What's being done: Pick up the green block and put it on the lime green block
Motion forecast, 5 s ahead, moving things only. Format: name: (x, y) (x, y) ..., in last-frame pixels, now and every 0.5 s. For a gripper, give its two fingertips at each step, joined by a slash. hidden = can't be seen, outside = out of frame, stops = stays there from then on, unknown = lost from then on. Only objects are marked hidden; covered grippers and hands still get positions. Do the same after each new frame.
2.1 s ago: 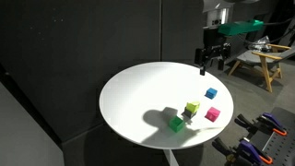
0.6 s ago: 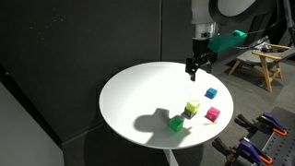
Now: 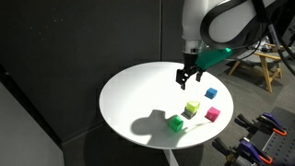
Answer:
gripper: (198, 81)/(184, 88) (194, 90)/(180, 97) (192, 98)/(178, 105) (191, 100)/(177, 107) (191, 100)/(177, 108) (188, 104)/(175, 111) (187, 109)/(174, 117) (186, 112)/(174, 119) (184, 112)/(172, 119) (182, 112)/(171, 120) (183, 113)/(172, 122)

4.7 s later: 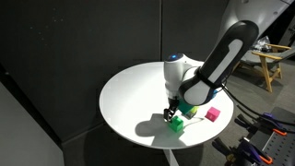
green block: (176, 124) (176, 124) (176, 124) (176, 124) (178, 123) (177, 118) (175, 113) (174, 109) (175, 106) (179, 102) (183, 99)
gripper: (182, 112)/(171, 121) (184, 114)/(173, 123) (184, 116)/(174, 126) (182, 119)/(176, 125) (183, 118)/(178, 124) (183, 114)/(177, 120) (180, 108)/(174, 114) (178, 104)/(172, 110) (180, 102)/(174, 107) (182, 98)/(176, 103) (189, 95)/(183, 100)

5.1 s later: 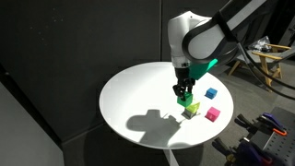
green block: (185, 99) (190, 96) (194, 93) (195, 93) (196, 95) (196, 96) (196, 97) stops
gripper: (190, 94)/(184, 100) (195, 92)/(189, 97) (199, 89)/(193, 94) (201, 89)/(194, 94) (201, 90)/(195, 95) (201, 92)/(194, 96) (201, 93)/(195, 97) (202, 92)/(194, 98) (203, 90)/(192, 98) (201, 89)/(190, 98) (194, 88)/(184, 96)

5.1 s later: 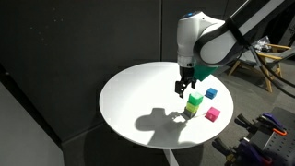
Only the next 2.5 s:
gripper: (193, 88)/(183, 97) (191, 90)/(180, 97) (194, 88)/(183, 96) (200, 84)/(188, 93) (204, 80)/(191, 88) (208, 77)/(195, 85)

